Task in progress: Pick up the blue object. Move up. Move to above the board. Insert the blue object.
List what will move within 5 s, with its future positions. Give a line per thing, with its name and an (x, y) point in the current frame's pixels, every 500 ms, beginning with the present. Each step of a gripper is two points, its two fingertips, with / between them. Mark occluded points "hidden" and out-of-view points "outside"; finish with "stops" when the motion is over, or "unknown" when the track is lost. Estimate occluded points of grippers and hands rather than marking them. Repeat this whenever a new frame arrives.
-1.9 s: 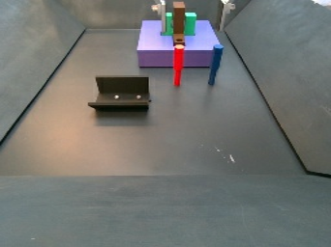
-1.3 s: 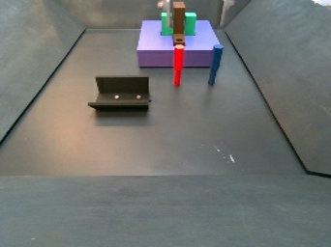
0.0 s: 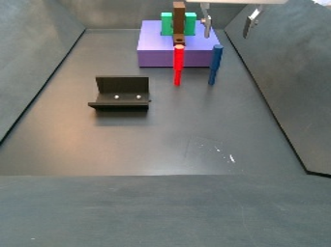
blue peg: (216, 64) (216, 64) (216, 64) (216, 65) (218, 65) (220, 65) (222, 65) (225, 65) (227, 65) hidden hidden
gripper: (206, 35)/(242, 36) (202, 41)/(238, 42) (201, 52)/(235, 52) (202, 60)/(235, 60) (202, 59)/(235, 59) (211, 60)/(226, 60) (213, 61)/(229, 61) (217, 61)/(232, 61) (218, 56)/(234, 56) (224, 19)/(243, 19) outside

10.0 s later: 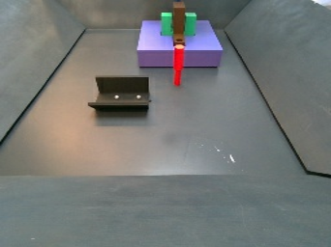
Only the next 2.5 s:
gripper: outside (170, 0)/(181, 0) (169, 6)/(181, 6) (169, 9)/(181, 9) (171, 9)/(182, 10) (170, 13)/(181, 13)

